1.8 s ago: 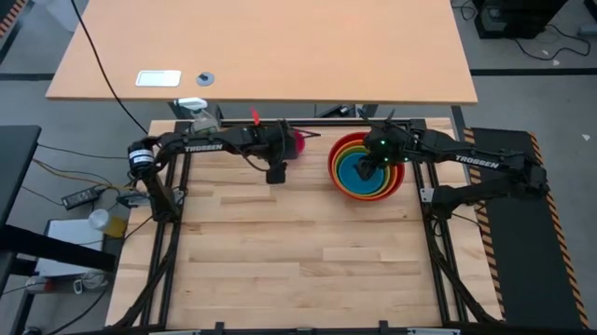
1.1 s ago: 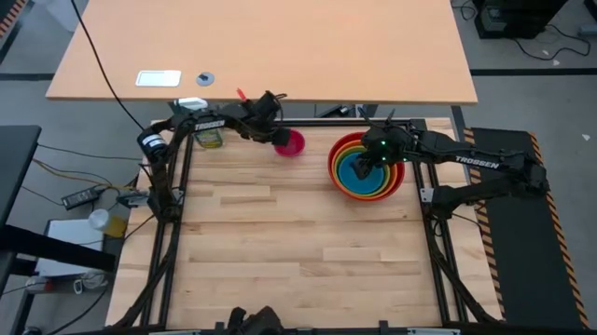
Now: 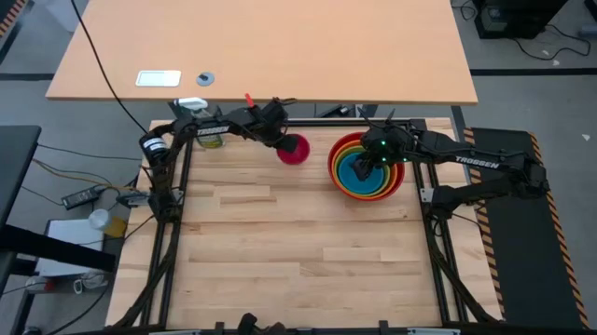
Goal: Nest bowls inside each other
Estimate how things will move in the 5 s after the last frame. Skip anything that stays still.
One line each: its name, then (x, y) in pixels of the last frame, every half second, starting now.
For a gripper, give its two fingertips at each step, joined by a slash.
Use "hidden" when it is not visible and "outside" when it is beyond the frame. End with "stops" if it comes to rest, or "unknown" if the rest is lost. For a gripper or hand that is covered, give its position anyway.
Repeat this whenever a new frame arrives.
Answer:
small pink bowl: (293, 149) (306, 146) (318, 145) (322, 144) (324, 143) (325, 148) (333, 156) (352, 154) (360, 169) (360, 175) (360, 174)
robot's left gripper: (284, 145)/(284, 145) (296, 139)/(296, 139) (306, 136)/(306, 136) (304, 133)/(304, 133) (308, 133)/(308, 133) (309, 135)/(311, 137) (311, 139)/(324, 148) (313, 140)/(325, 150) (317, 145)/(327, 157) (321, 147)/(329, 157) (321, 152)/(329, 163)
robot's right gripper: (348, 166)/(356, 159) (343, 157)/(349, 149) (335, 153)/(341, 143) (338, 142)/(346, 131) (329, 147)/(336, 137) (334, 140)/(336, 138) (335, 145)/(337, 142) (356, 141)/(358, 140) (365, 159)/(366, 158) (366, 168)/(367, 166) (362, 174)/(369, 166)

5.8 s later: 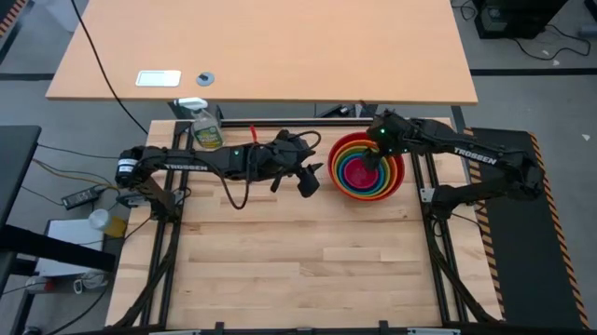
robot's left gripper: (315, 151)/(321, 162) (315, 154)/(321, 165) (308, 149)/(312, 161) (276, 143)/(281, 152) (243, 138)/(248, 143) (230, 143)/(232, 147) (217, 145)/(219, 148) (216, 152)/(218, 155) (222, 159)/(223, 162) (222, 162)/(225, 165) (224, 163)/(230, 172)
robot's right gripper: (363, 155)/(376, 144) (358, 138)/(369, 128) (375, 136)/(382, 128) (395, 136)/(399, 129) (412, 143)/(412, 138) (412, 148)/(412, 144) (413, 148)/(412, 145) (397, 152)/(396, 150) (382, 159)/(382, 157) (378, 161)/(378, 160) (376, 163)/(377, 161)

